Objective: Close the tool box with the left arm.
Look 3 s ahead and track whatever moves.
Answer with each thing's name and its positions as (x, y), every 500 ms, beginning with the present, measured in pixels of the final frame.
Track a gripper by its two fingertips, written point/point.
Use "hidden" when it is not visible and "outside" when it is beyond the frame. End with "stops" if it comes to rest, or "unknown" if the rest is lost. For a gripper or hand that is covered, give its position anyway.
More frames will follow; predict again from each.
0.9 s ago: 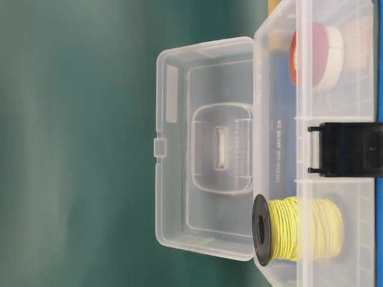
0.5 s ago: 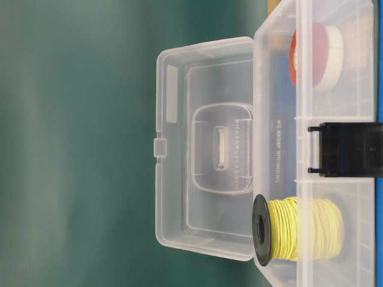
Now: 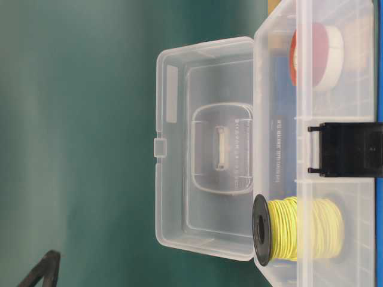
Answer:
clear plastic toolbox lid: (205, 148) (205, 148) (202, 148) (199, 148) (197, 148) stops
black robot gripper: (60, 254)/(58, 252) (119, 210)/(115, 224) (133, 204)/(129, 212) (147, 198)/(143, 199) (161, 201)/(156, 194) (177, 238)/(166, 216) (189, 267)/(174, 232)

